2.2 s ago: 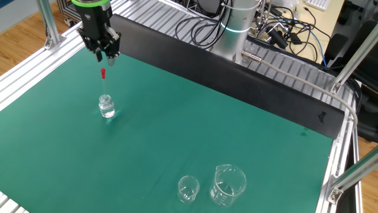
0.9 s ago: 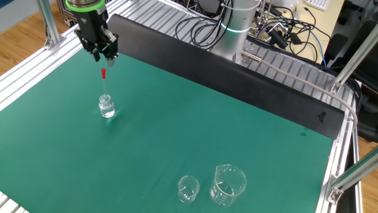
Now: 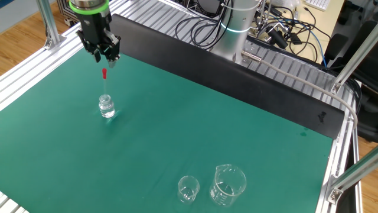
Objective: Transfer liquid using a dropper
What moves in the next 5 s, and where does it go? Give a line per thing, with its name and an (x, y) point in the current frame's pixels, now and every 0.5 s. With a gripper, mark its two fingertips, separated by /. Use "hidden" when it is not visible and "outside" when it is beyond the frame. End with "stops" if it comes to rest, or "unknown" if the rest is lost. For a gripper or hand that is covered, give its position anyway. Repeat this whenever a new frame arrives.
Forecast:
glass dropper with red bulb: (105, 88) (105, 88) (105, 88) (106, 88) (106, 88) (106, 87) (106, 85) (107, 82) (109, 78) (118, 74) (125, 71)
gripper: (111, 68)/(100, 64) (111, 70)/(100, 66) (112, 73)/(101, 69) (112, 75)/(102, 70) (111, 75)/(102, 71) (107, 73)/(106, 73) (106, 70)/(106, 69) (108, 63)/(107, 63) (114, 58)/(113, 58) (122, 55)/(122, 55) (128, 55)/(127, 55)

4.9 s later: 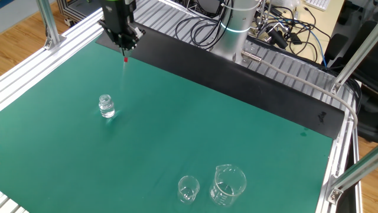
glass dropper with red bulb: (125, 72) (127, 71) (129, 71) (133, 73) (143, 78) (152, 82) (153, 82) (150, 80) (148, 80) stops
gripper: (126, 55)/(126, 55) (129, 55)/(129, 54) (129, 55)/(129, 54) (134, 57)/(134, 57) (145, 62)/(145, 62) (155, 66)/(154, 66) (157, 67)/(156, 67) (155, 65)/(154, 65) (148, 62)/(148, 62) (145, 63)/(145, 63) (149, 66)/(148, 65)

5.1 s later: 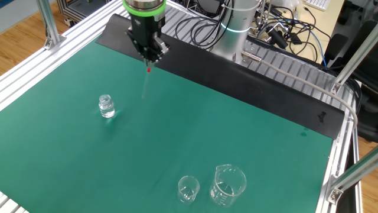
glass dropper with red bulb: (146, 81) (152, 82) (154, 82) (154, 82) (155, 82) (155, 83) (156, 84) (160, 88) (169, 96) (180, 101) (189, 103)
gripper: (151, 65)/(151, 65) (157, 66)/(157, 66) (157, 66)/(157, 66) (157, 66)/(157, 66) (157, 66)/(157, 66) (157, 67)/(157, 66) (157, 67)/(156, 67) (163, 72)/(163, 72) (173, 81)/(173, 80) (186, 86)/(185, 86) (196, 87)/(196, 87)

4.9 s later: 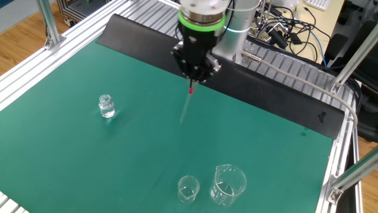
glass dropper with red bulb: (187, 102) (193, 103) (197, 103) (198, 102) (198, 102) (200, 105) (207, 120) (212, 123) (214, 125) (212, 127) (210, 130)
gripper: (194, 87)/(194, 87) (202, 88)/(202, 87) (204, 86)/(204, 86) (204, 86)/(204, 86) (204, 86)/(204, 86) (207, 89)/(207, 89) (214, 104)/(214, 103) (222, 109)/(221, 108) stops

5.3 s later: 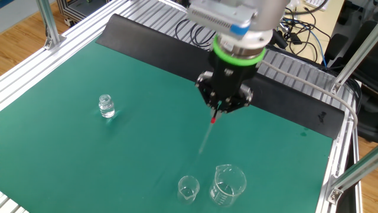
glass dropper with red bulb: (209, 132) (206, 140) (204, 149) (203, 156) (202, 161) (199, 166) (197, 170) (196, 172) stops
gripper: (216, 117)/(216, 117) (213, 127)/(212, 127) (213, 137)/(212, 137) (211, 144)/(211, 144) (210, 148)/(210, 147) (208, 152)/(207, 152) (205, 157)/(204, 157) (204, 160)/(203, 160) (207, 162)/(200, 159) (213, 161)/(195, 151) (204, 152)/(195, 147)

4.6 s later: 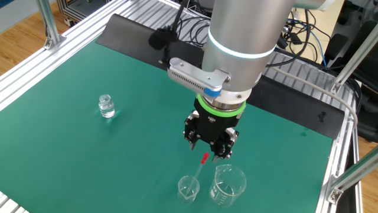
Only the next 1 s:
gripper: (214, 161)/(194, 150) (199, 151)/(195, 148) (189, 145)/(189, 145)

